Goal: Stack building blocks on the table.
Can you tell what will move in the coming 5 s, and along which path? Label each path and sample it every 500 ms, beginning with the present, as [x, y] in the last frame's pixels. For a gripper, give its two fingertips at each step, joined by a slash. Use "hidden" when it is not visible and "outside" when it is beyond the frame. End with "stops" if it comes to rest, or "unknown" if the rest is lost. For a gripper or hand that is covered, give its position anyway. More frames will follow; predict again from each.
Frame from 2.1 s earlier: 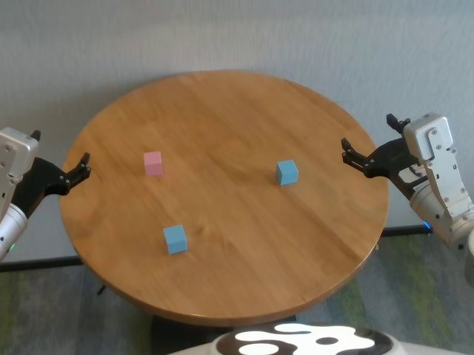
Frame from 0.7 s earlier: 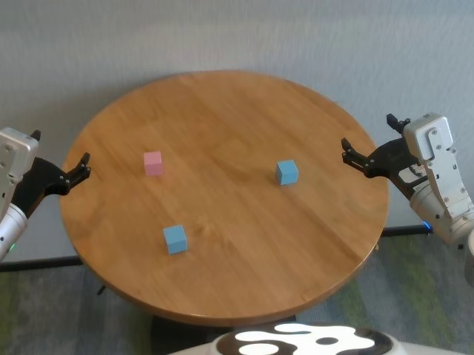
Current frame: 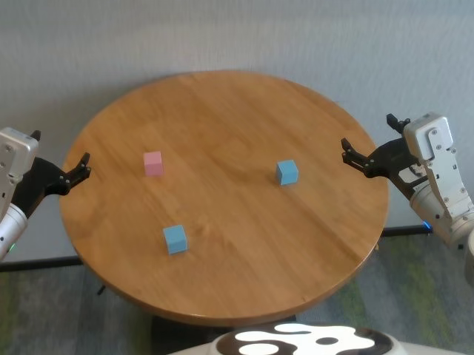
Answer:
left gripper: [38, 132]/[87, 154] [66, 160]/[111, 186] [128, 196]/[156, 235] [145, 205]/[169, 245] [150, 207]/[173, 246] [156, 209]/[177, 247] [161, 210]/[181, 248] [166, 211]/[186, 248] [168, 212]/[188, 248] [167, 215]/[187, 250] [165, 218]/[185, 253]

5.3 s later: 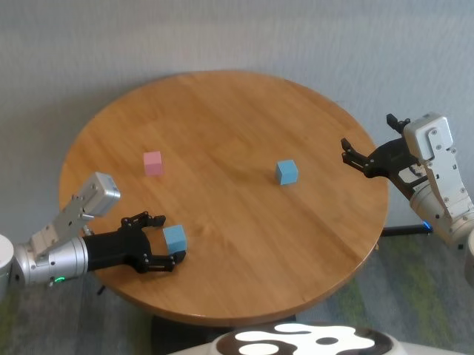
blue cube: [175, 240] [174, 236] [173, 233] [175, 223] [190, 208] [220, 207] [236, 219] [245, 226] [246, 228] [246, 231] [245, 233]
left gripper: [164, 220]/[184, 254] [165, 221]/[183, 249] [165, 223]/[181, 244] [168, 215]/[183, 233] [185, 199]/[197, 218] [216, 197]/[227, 217] [233, 209]/[243, 229] [241, 216]/[251, 236] [242, 218]/[252, 238] [243, 216]/[253, 242] [231, 199]/[246, 230]

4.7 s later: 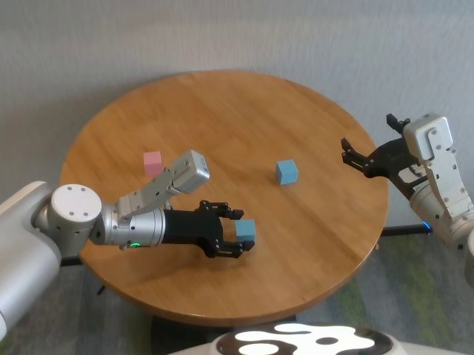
left gripper: [243, 214]/[254, 244] [223, 189]/[241, 221] [203, 165]/[228, 197] [174, 139]/[207, 169] [147, 121]/[185, 147] [135, 118]/[176, 142] stops
right gripper: [344, 139]/[389, 115] [344, 139]/[389, 115] [344, 139]/[389, 115] [344, 139]/[389, 115] [344, 139]/[389, 115] [344, 139]/[389, 115] [344, 139]/[389, 115] [344, 139]/[389, 115] [343, 140]/[388, 116] [336, 145]/[381, 125] [318, 157]/[361, 142]

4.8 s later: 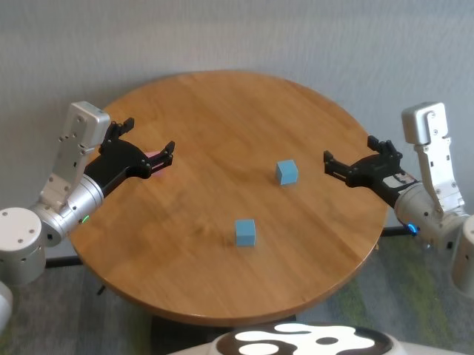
right gripper: [326, 152]/[370, 137] [305, 165]/[347, 150] [283, 166]/[326, 153] [270, 167]/[313, 154] [267, 172]/[309, 160] [266, 170]/[308, 158] [264, 167]/[307, 156] [265, 169]/[308, 158] [263, 171]/[306, 160] [264, 171]/[305, 160] [268, 169]/[301, 162]

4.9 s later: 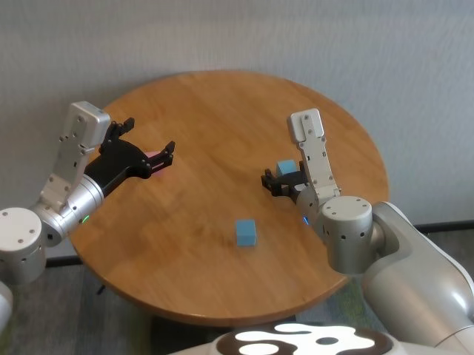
blue cube: [287, 172] [286, 172] [284, 172] [272, 167] [258, 168] [247, 181] [244, 203] [247, 212] [250, 215] [248, 221] [246, 222]
right gripper: [267, 169]/[301, 162] [272, 168]/[297, 163] [273, 168]/[293, 163] [261, 166]/[280, 157] [248, 170]/[264, 157] [238, 187]/[250, 169] [235, 209]/[245, 189] [238, 220]/[244, 197] [243, 224]/[246, 199] [241, 230]/[244, 205] [238, 231]/[241, 208]

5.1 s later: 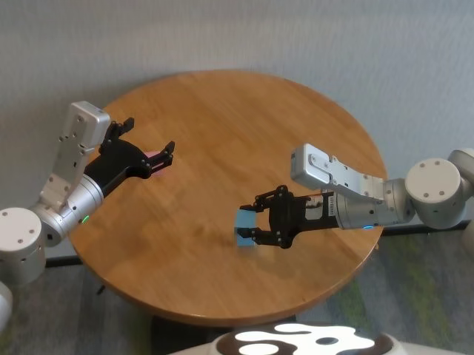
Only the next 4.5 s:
right gripper: [238, 231]/[240, 208] [238, 230]/[240, 207] [238, 229]/[240, 206] [238, 229]/[241, 206] [238, 229]/[241, 206] [237, 230]/[240, 205] [237, 235]/[241, 201] [237, 241]/[243, 197] [233, 217]/[245, 171] [237, 175]/[262, 132]

